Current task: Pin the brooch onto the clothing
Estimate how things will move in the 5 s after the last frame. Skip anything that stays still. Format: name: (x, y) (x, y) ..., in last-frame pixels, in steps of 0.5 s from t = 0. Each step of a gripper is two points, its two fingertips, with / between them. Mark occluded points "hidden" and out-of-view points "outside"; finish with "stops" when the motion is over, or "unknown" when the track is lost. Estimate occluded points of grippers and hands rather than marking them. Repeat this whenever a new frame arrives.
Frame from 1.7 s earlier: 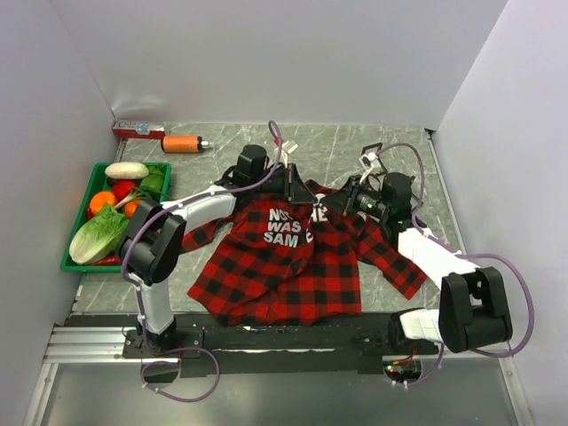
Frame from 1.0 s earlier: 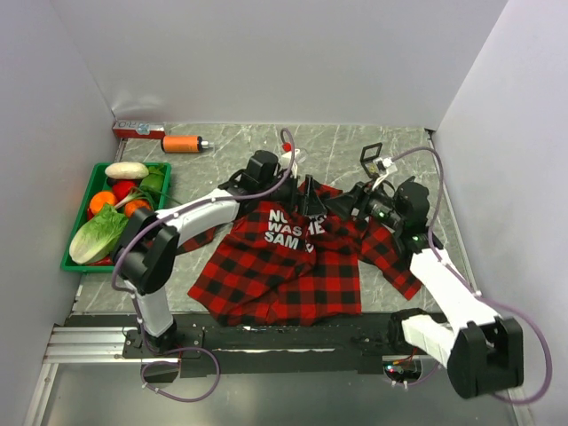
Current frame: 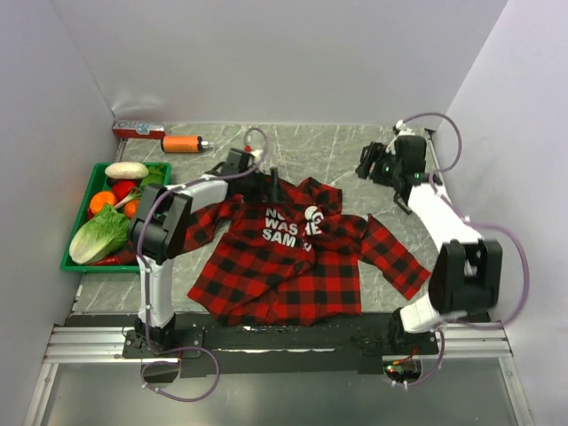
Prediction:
red plaid shirt: (292, 253) (281, 248) (275, 245) stops
round white brooch: (311, 213) (295, 216) (287, 217) (287, 217) (287, 217) stops
robot's left gripper: (262, 202)/(284, 201) (235, 183)/(255, 176) (233, 174)/(254, 168) (280, 166)/(301, 167) (279, 189)/(300, 191) (294, 192)/(295, 192) (297, 172)/(297, 172) (288, 171)/(305, 172) (293, 182)/(311, 184) (294, 186)/(310, 189) (302, 190)/(306, 190)
robot's right gripper: (358, 171)/(376, 176) (369, 165)/(387, 170) (370, 163)/(387, 167) (370, 168)/(388, 172) (367, 171)/(384, 174) (370, 169)/(381, 171) (372, 171)/(377, 172) (368, 169)/(382, 172) (370, 157)/(388, 162) stops

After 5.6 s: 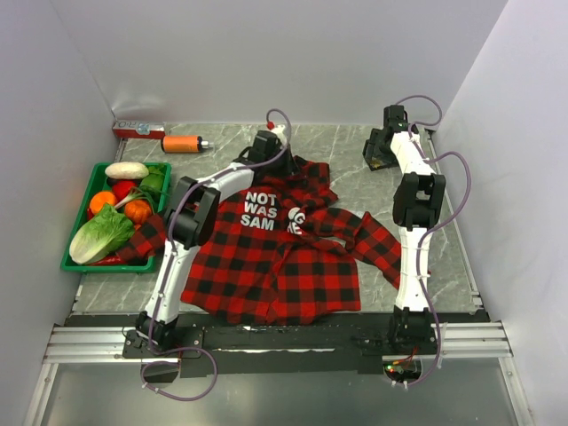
gold brooch: (376, 162) (379, 164) (378, 169) (379, 175) (382, 179) (381, 179) (377, 178) stops
robot's left gripper: (298, 171)/(298, 171) (294, 166)/(294, 166) (291, 165)/(291, 165) (291, 161)/(292, 161) (285, 158)/(294, 159) (284, 161)/(295, 162) stops
robot's right gripper: (371, 163)/(389, 167) (375, 165)/(385, 167) (376, 170)/(382, 171) (376, 171)/(379, 171) (376, 177)/(389, 182) (375, 179)/(390, 182) (379, 180)/(383, 181) (375, 181)/(381, 183) (382, 180)/(389, 185) (377, 179)/(382, 184) (375, 177)/(380, 182)

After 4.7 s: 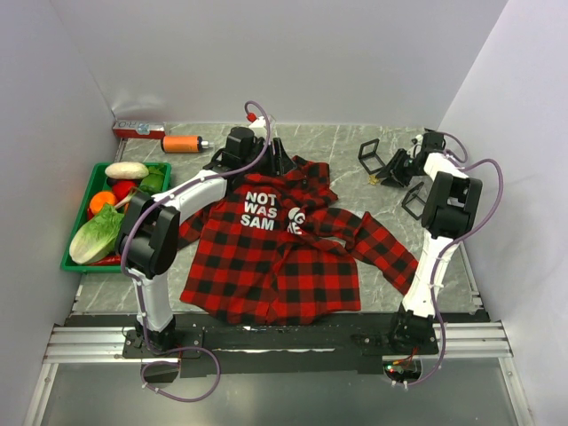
gold brooch: (374, 179) (373, 179) (368, 180) (364, 185) (364, 185) (364, 185) (364, 185) (360, 184) (356, 183) stops
robot's right gripper: (376, 178)/(381, 183) (375, 178)/(378, 181) (374, 181)/(374, 181) (371, 185)/(371, 185) (369, 175)/(369, 175) (360, 181)/(374, 187) (354, 183)/(371, 185) (360, 182)/(366, 182) (358, 183)/(371, 182) (352, 187)/(369, 188) (345, 181)/(362, 184)

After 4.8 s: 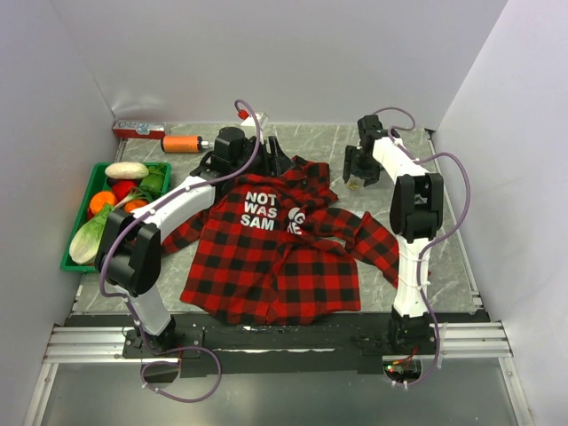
robot's left gripper: (278, 161)/(293, 164) (280, 161)/(295, 164) (279, 163)/(294, 166) (273, 158)/(289, 161) (270, 157)/(286, 160) (267, 156)/(284, 159) (264, 159)/(282, 162) stops
robot's right gripper: (346, 183)/(363, 185) (344, 186)/(359, 190) (347, 188)/(358, 190) (347, 187)/(356, 189) (350, 189)/(352, 189) (343, 190)/(361, 193) (346, 179)/(367, 179) (347, 184)/(367, 182) (348, 186)/(365, 182) (350, 184)/(364, 180) (344, 188)/(360, 184)

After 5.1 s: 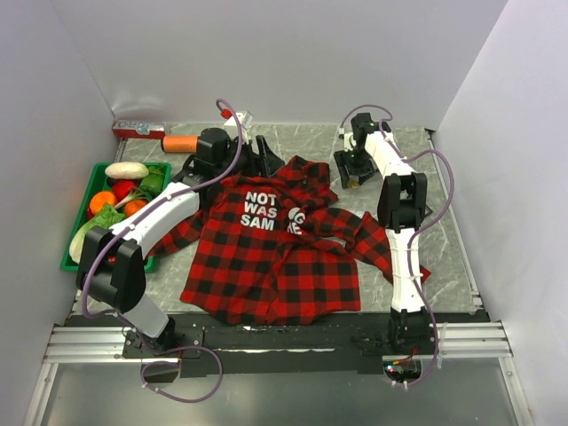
gold brooch: (354, 185) (352, 187) (350, 190) hidden hidden hidden hidden (356, 211) stops
round white brooch: (294, 214) (294, 214) (294, 214) (294, 214) (294, 214) (286, 216) (282, 217) stops
robot's left gripper: (264, 160)/(283, 163) (264, 159)/(283, 161) (263, 158)/(283, 160) (255, 166)/(275, 170) (259, 180)/(279, 186) (266, 190)/(286, 196) (256, 187)/(277, 192) stops
robot's right gripper: (344, 188)/(359, 185) (347, 187)/(356, 185) (348, 190)/(355, 189) (358, 212)/(368, 212) (342, 212)/(360, 213) (304, 243)/(321, 241) (298, 224)/(320, 224) (335, 207)/(360, 209) (346, 207)/(370, 210) (346, 209)/(368, 206) (347, 214)/(365, 207)

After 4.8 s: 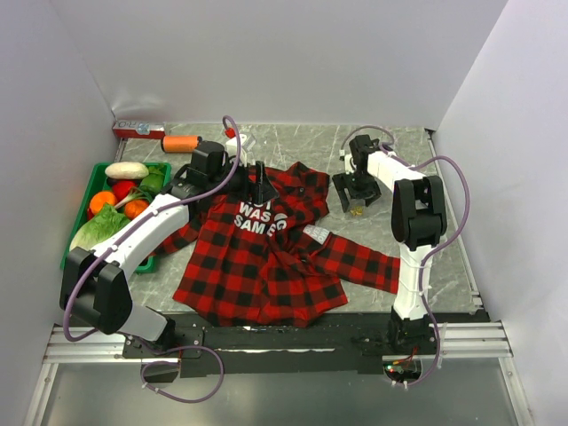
gold brooch: (356, 211) (357, 211) (358, 213) (334, 216) (300, 233) (289, 245) (286, 249) (286, 252) (287, 252) (289, 238) (290, 225)
robot's left gripper: (256, 187)/(277, 194) (258, 187)/(278, 194) (258, 188)/(278, 195) (260, 190)/(279, 200) (272, 211)/(278, 235) (275, 224)/(277, 244) (280, 234)/(278, 248) (283, 242)/(282, 249) (283, 247)/(282, 252) (285, 233)/(285, 236) (287, 224)/(287, 224)
robot's right gripper: (345, 211)/(366, 205) (348, 214)/(364, 208) (352, 213)/(361, 210) (336, 216)/(345, 214) (293, 229)/(297, 228) (283, 241)/(283, 242) (281, 244)/(281, 246) (281, 246)/(280, 249) (281, 246)/(280, 249) (282, 233)/(282, 240) (286, 213)/(284, 230)

